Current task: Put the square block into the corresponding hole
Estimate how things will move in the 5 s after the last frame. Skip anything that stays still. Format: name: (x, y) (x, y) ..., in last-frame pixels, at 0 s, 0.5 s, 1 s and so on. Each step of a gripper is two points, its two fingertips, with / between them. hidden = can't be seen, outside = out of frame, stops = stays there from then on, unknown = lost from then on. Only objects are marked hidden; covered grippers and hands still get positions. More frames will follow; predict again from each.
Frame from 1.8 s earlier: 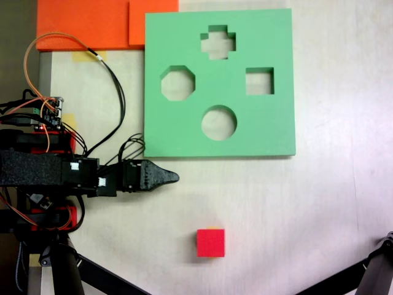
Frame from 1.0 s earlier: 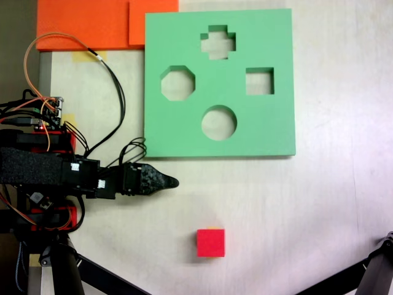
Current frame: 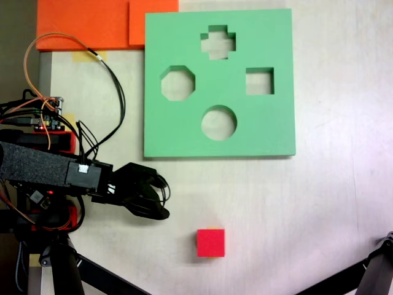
red square block: (211, 243) (211, 243) (211, 243) (211, 243) (211, 243) (211, 238) (211, 233) (212, 227) (216, 207) (231, 121) (238, 87)
gripper: (175, 202)/(154, 185) (186, 213)/(165, 190) (223, 249)/(174, 196) (233, 252)/(186, 203) (232, 253)/(188, 205) (213, 240)/(185, 209) (200, 232)/(179, 209) (198, 230)/(179, 208) (211, 219)/(187, 196) (238, 118)/(208, 108) (235, 101)/(206, 92)

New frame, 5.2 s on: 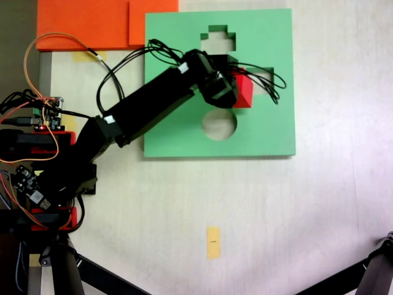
red square block: (239, 88) (254, 80) (256, 78) (258, 77) (260, 76) (261, 77) stops
gripper: (239, 101)/(209, 92) (254, 92)/(225, 84) (259, 84)/(231, 77) (260, 85)/(232, 78) (263, 89)/(235, 82) (276, 88)/(247, 81) (288, 90)/(251, 80) (291, 85)/(228, 74) (253, 133)/(204, 129) (195, 172)/(163, 173) (176, 171)/(150, 174)

